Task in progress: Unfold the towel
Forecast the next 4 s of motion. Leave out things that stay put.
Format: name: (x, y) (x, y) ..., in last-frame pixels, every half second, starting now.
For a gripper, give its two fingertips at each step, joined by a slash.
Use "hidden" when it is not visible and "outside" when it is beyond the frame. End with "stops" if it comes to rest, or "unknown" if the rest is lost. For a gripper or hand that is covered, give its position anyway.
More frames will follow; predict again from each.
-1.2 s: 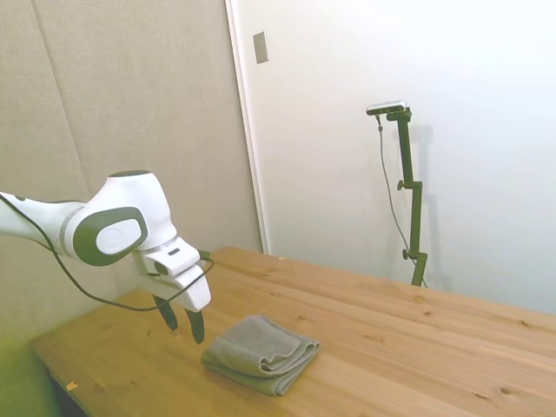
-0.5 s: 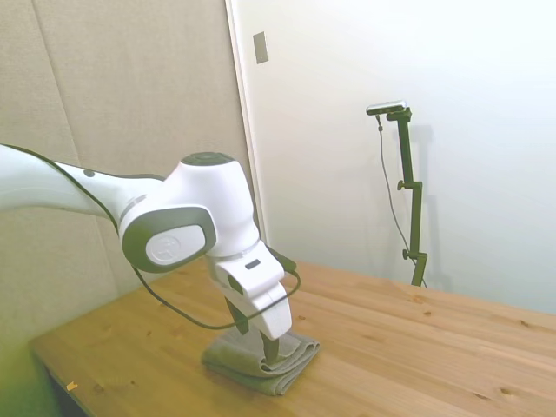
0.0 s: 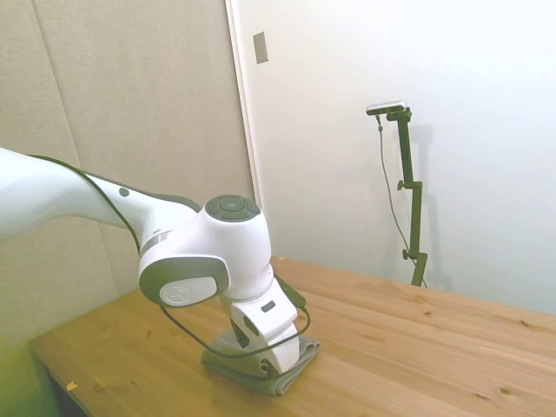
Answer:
gray towel: (261, 355) (261, 355) (261, 355) (260, 355) (255, 348) (246, 339) (242, 342) (240, 347) (233, 347)
gripper: (273, 375)/(248, 345) (269, 381)/(244, 351) (267, 379)/(245, 355) (261, 365)/(252, 356) (230, 309)/(230, 308) (192, 303)/(192, 303) (179, 299)/(179, 299) (176, 298)/(173, 297) (225, 305)/(208, 301)

